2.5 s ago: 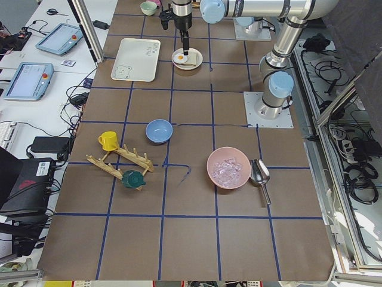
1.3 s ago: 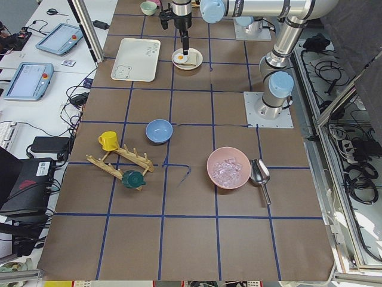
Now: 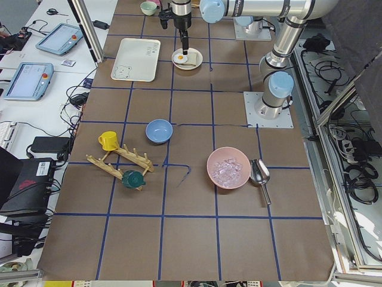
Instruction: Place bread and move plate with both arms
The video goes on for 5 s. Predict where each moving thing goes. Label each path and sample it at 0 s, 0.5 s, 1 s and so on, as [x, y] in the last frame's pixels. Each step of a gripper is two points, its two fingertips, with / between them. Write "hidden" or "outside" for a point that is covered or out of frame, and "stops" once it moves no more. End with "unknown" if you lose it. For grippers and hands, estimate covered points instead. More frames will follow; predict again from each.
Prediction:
brown-crusted bread slice: hidden hidden hidden hidden [187, 44] [187, 48] [186, 52] [187, 54] [187, 56] stops
left gripper: [186, 55]/[186, 50] [186, 55]/[186, 50] [186, 56]/[186, 50] [186, 56]/[186, 50] [186, 56]/[186, 50] [185, 56]/[185, 50] [185, 56]/[185, 51] [185, 56]/[185, 51] [184, 57]/[184, 52] [184, 57]/[184, 52] [181, 63]/[181, 57]
right gripper: outside outside outside outside [189, 46]/[189, 41] [189, 50]/[189, 45] [188, 54]/[188, 49] outside outside outside outside

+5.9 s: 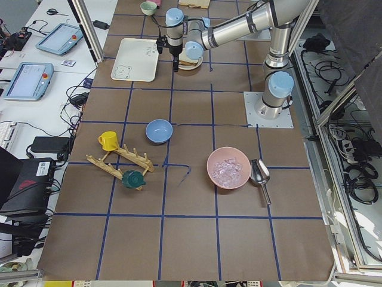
round cream plate: [187, 59] [187, 59] [187, 59] [187, 59] [185, 58] [183, 56] [175, 53] [163, 51] [147, 50] [137, 50] [137, 53]
brown-crusted bread slice: [188, 58] [188, 58] [188, 58] [188, 58] [185, 57] [183, 55] [176, 51] [163, 49] [148, 49] [138, 49] [138, 52]
left gripper: [175, 72]/[176, 66] [179, 72]/[180, 67] [183, 72]/[183, 67] [186, 72]/[186, 67] [184, 69]/[184, 66] [182, 66]/[182, 64] [176, 63]/[176, 61] [162, 61]/[162, 59] [145, 60]/[145, 58] [133, 60]/[133, 58] [133, 63]/[133, 61]

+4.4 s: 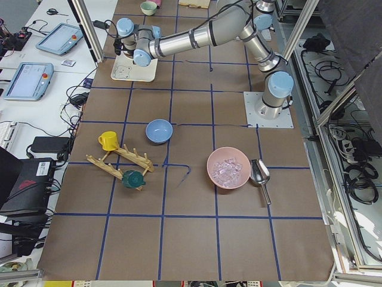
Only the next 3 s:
left gripper: [133, 59]/[133, 57] [133, 62]/[133, 60] [135, 63]/[134, 60] [142, 58]/[142, 55] [150, 54]/[150, 49] [163, 51]/[162, 46] [175, 50]/[174, 45]

